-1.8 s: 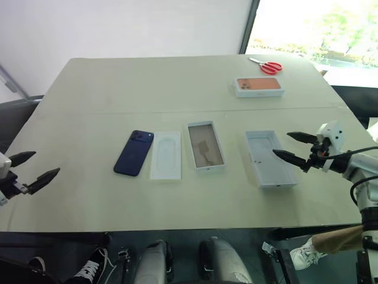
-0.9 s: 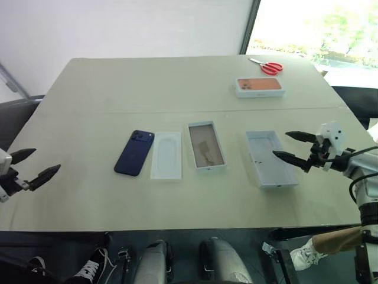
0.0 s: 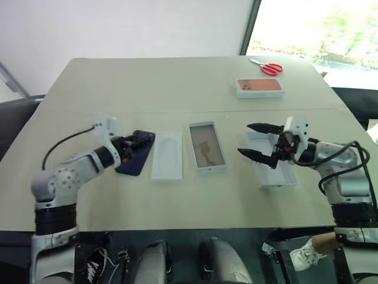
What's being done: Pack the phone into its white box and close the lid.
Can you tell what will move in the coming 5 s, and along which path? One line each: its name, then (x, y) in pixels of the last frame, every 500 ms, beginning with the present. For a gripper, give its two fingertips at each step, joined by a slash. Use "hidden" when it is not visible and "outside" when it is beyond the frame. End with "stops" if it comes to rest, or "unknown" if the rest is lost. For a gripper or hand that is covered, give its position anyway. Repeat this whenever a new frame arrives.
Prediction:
white insert tray: (167, 156) (168, 156) (169, 156) (170, 156) (169, 154) (161, 146) (158, 143) (158, 133) (168, 133) (182, 143) (189, 151)
white box base with brown interior: (207, 147) (207, 147) (207, 147) (207, 147) (207, 147) (207, 147) (212, 147) (201, 151) (192, 154) stops
left gripper: (139, 135)/(152, 137) (150, 143)/(157, 145) (161, 150)/(161, 153) (163, 154)/(161, 156) (159, 154)/(158, 156) (149, 146)/(148, 148) (145, 144)/(144, 145) (146, 134)/(145, 136) (156, 134)/(155, 135) (170, 143)/(169, 144) (178, 145)/(176, 148)
right gripper: (247, 125)/(237, 149) (248, 126)/(238, 150) (249, 126)/(239, 150) (249, 127)/(239, 150) (248, 127)/(238, 151) (221, 142)/(214, 167) (212, 158)/(209, 169) (198, 168)/(196, 175) (206, 156)/(204, 168) (221, 147)/(217, 162) (221, 145)/(216, 159)

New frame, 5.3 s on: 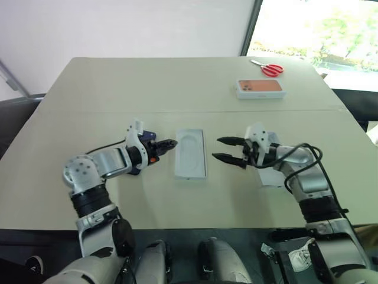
dark blue phone: (135, 153) (135, 153) (135, 153) (135, 153) (135, 153) (136, 152) (139, 152) (144, 152) stops
left gripper: (177, 141)/(175, 145) (152, 137)/(149, 143) (142, 135)/(139, 141) (137, 136)/(134, 142) (126, 132)/(123, 137) (125, 137)/(123, 141) (134, 144)/(132, 148) (144, 146)/(141, 150) (150, 150)/(146, 154) (147, 154)/(143, 158) (145, 157)/(142, 160)
right gripper: (217, 140)/(211, 154) (196, 141)/(193, 146) (187, 151)/(186, 153) (188, 145)/(186, 149) (180, 127)/(177, 134) (161, 140)/(160, 142) (153, 150)/(152, 152) (155, 151)/(154, 154) stops

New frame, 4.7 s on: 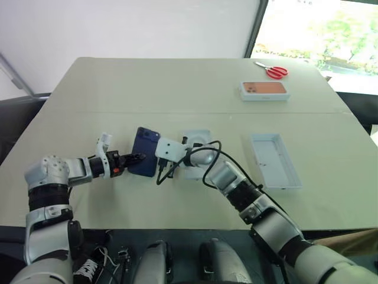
dark blue phone: (144, 152) (142, 153) (134, 145) (131, 136) (134, 133) (133, 133) (132, 133) (129, 133) (155, 127) (171, 131) (178, 138)
white insert tray: (196, 153) (196, 153) (197, 153) (196, 154) (196, 154) (191, 151) (184, 146) (177, 142) (180, 143) stops
white box base with brown interior: (196, 155) (196, 155) (197, 155) (196, 155) (196, 156) (191, 153) (184, 147) (177, 143) (180, 144) stops
left gripper: (146, 156)/(143, 159) (144, 158)/(142, 160) (137, 150)/(135, 153) (135, 142)/(133, 145) (137, 140)/(135, 143) (137, 140)/(135, 143) (135, 139)/(133, 142) (133, 138)/(131, 141) (159, 133)/(157, 136) (174, 137)/(172, 140) (180, 136)/(177, 141)
right gripper: (158, 152)/(157, 154) (156, 153)/(155, 155) (167, 142)/(164, 151) (183, 156)/(182, 171) (190, 170)/(190, 184) (186, 166)/(185, 179) (178, 161)/(177, 172) (172, 157)/(169, 166) (190, 135)/(184, 150) (205, 123)/(196, 140) (207, 122)/(198, 138)

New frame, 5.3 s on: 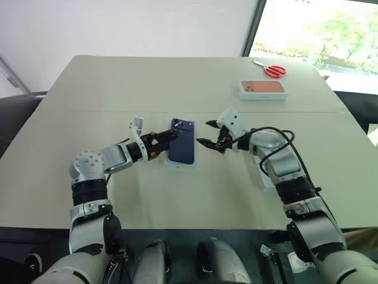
dark blue phone: (181, 141) (181, 142) (181, 143) (186, 144) (211, 150) (240, 156) (237, 155) (234, 154) stops
white insert tray: (181, 143) (181, 143) (181, 143) (186, 144) (211, 151) (240, 156) (237, 155) (234, 155) stops
white box base with brown interior: (181, 144) (181, 144) (181, 144) (186, 146) (211, 152) (240, 157) (238, 157) (235, 156) stops
white box lid with blue phone picture: (274, 161) (274, 161) (274, 161) (276, 162) (283, 164) (292, 164) (290, 163) stops
left gripper: (182, 131)/(178, 137) (166, 130)/(164, 134) (155, 131)/(153, 135) (172, 142)/(171, 147) (196, 146)/(195, 151) (223, 156)/(221, 158) (221, 153)/(219, 155) (217, 149)/(216, 152) (211, 146)/(211, 150) (188, 135)/(194, 144) (166, 123)/(177, 139)
right gripper: (205, 122)/(196, 139) (202, 128)/(197, 138) (198, 135)/(197, 137) (202, 142)/(201, 144) (227, 150)/(226, 152) (255, 151)/(254, 154) (253, 153)/(252, 155) (250, 154)/(249, 156) (251, 154)/(249, 157) (261, 149)/(252, 156) (271, 144)/(256, 155)

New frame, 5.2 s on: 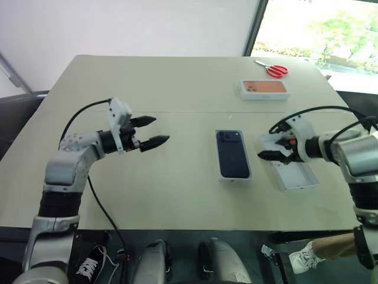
white box lid with blue phone picture: (288, 162) (288, 162) (288, 162) (287, 161) (286, 159) (257, 122) (216, 114) (200, 137) (202, 145) (213, 149) (223, 152)
left gripper: (157, 118)/(170, 137) (158, 128)/(170, 150) (162, 134)/(173, 158) (163, 135)/(174, 159) (163, 135)/(175, 157) (161, 132)/(174, 153) (160, 128)/(175, 145) (171, 131)/(180, 139) (189, 132)/(192, 134) (206, 134)/(207, 135) (218, 136)/(219, 138)
right gripper: (275, 143)/(258, 154) (273, 156)/(261, 165) (268, 161)/(262, 165) (266, 163)/(264, 165) (265, 161)/(263, 163) (243, 124)/(241, 126) (210, 113)/(208, 114) (197, 131)/(195, 133) (200, 136)/(199, 138) (226, 124)/(217, 128) (246, 117)/(237, 122)

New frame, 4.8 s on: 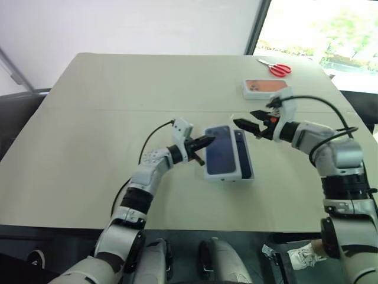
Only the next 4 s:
white box base with brown interior: (233, 156) (234, 156) (239, 157) (243, 158) hidden hidden hidden hidden hidden
white box lid with blue phone picture: (222, 152) (224, 153) (230, 154) (242, 156) (243, 156) (245, 157) (245, 157) (243, 157) (242, 156)
left gripper: (214, 137)/(215, 138) (217, 139)/(217, 141) (202, 150)/(203, 152) (222, 152)/(223, 154) (229, 142)/(230, 144) (236, 132)/(236, 134) (223, 138)/(226, 142) (183, 134)/(192, 143) (143, 129)/(158, 143)
right gripper: (250, 112)/(233, 120) (243, 125)/(242, 127) (248, 140)/(247, 142) (251, 144)/(250, 146) (250, 137)/(249, 139) (250, 130)/(248, 132) (248, 133)/(245, 137) (247, 129)/(240, 141) (246, 125)/(234, 144)

